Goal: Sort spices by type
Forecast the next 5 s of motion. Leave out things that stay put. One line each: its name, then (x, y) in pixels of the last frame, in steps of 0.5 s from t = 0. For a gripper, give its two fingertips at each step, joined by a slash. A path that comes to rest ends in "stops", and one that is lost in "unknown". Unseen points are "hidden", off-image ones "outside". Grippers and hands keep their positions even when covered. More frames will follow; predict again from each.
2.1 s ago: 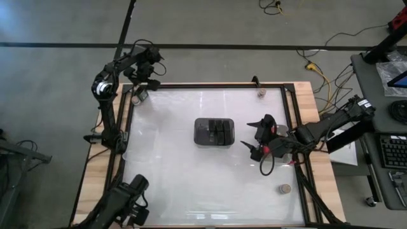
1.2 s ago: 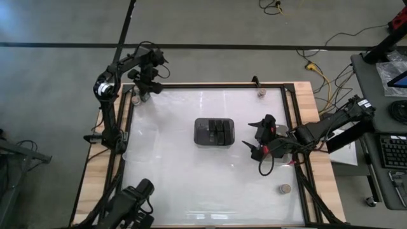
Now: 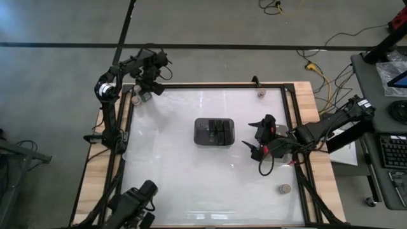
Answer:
robot's left gripper: (143, 89)/(148, 92) (142, 92)/(146, 95) (148, 94)/(152, 97) (164, 107)/(168, 110) (181, 139)/(185, 141) (196, 141)/(201, 142) (200, 137)/(205, 139) (202, 135)/(207, 136) (202, 135)/(207, 136) (202, 135)/(207, 136) (204, 138)/(209, 139)
robot's right gripper: (242, 140)/(248, 125) (242, 140)/(248, 125) (242, 140)/(247, 125) (242, 147)/(245, 130) (253, 173)/(250, 155) (264, 186)/(259, 167) stops

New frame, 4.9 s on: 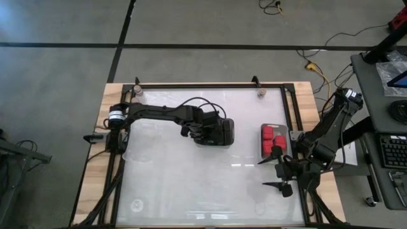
robot's left gripper: (204, 138)/(209, 139) (204, 138)/(212, 139) (208, 135)/(215, 137) (183, 113)/(190, 117) (148, 105)/(157, 107) (135, 102)/(143, 104) (141, 94)/(147, 98) (136, 96)/(141, 101) (137, 96)/(143, 103) (133, 97)/(139, 105) (134, 100)/(138, 106)
robot's right gripper: (263, 183)/(258, 165) (263, 183)/(258, 165) (263, 183)/(259, 165) (261, 181)/(257, 163) (254, 171)/(252, 153) (250, 162)/(249, 145) (244, 148)/(246, 131) (240, 143)/(243, 127) (239, 138)/(243, 122) stops

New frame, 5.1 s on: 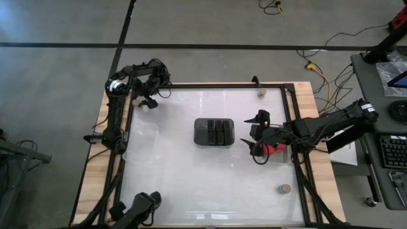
small spice jar with tan lid: (137, 103) (142, 106) (154, 109) (156, 110) (157, 110) hidden hidden hidden hidden hidden hidden
robot's left gripper: (135, 101)/(139, 107) (139, 102)/(142, 107) (153, 106)/(155, 111) (157, 105)/(160, 113) (154, 103)/(156, 111) (157, 103)/(156, 111) (158, 105)/(156, 113) (159, 107)/(157, 113) (166, 108)/(166, 114) (161, 128)/(160, 135) (144, 141)/(144, 149)

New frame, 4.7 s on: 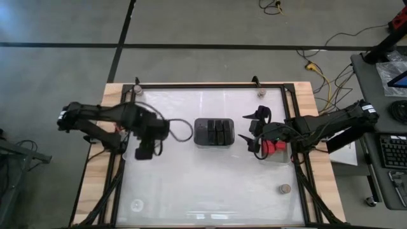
robot's left gripper: (154, 137)/(153, 145) (143, 141)/(142, 148) (149, 141)/(148, 147) (148, 139)/(147, 146) (148, 139)/(148, 147) (148, 139)/(148, 147) (145, 137)/(144, 147) (146, 104)/(152, 113) (143, 87)/(149, 94) (138, 83)/(146, 92) (133, 81)/(139, 91)

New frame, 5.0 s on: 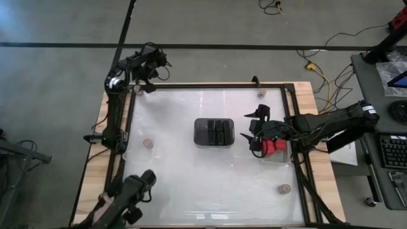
small spice jar with tan lid: (138, 90) (138, 90) (138, 91) (138, 94) (139, 95) (139, 95) (139, 95) (139, 95) (139, 96) (145, 97) (150, 97)
robot's left gripper: (133, 81)/(139, 91) (133, 82)/(138, 92) (137, 87)/(142, 96) (140, 90)/(147, 99) (138, 89)/(147, 97) (138, 90)/(147, 98) (133, 97)/(142, 104) (134, 92)/(144, 98) (137, 94)/(146, 99) (141, 95)/(150, 101) (149, 91)/(157, 99)

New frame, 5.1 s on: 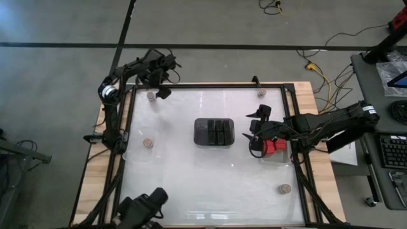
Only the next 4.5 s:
small spice jar with tan lid: (151, 97) (151, 97) (151, 97) (151, 97) hidden hidden hidden hidden hidden (149, 156)
robot's left gripper: (148, 90)/(156, 98) (146, 90)/(156, 96) (147, 94)/(157, 99) (147, 95)/(155, 99) (150, 94)/(155, 97) (150, 99)/(155, 103) (142, 134)/(148, 137) (135, 147)/(142, 149) (139, 152)/(146, 154) (142, 155)/(149, 157)
robot's right gripper: (242, 132)/(246, 117) (242, 132)/(246, 117) (242, 132)/(246, 117) (242, 132)/(246, 117) (243, 133)/(246, 117) (242, 133)/(245, 117) (240, 149)/(240, 132) (249, 171)/(247, 154) (253, 175)/(251, 158) (252, 173)/(251, 156)

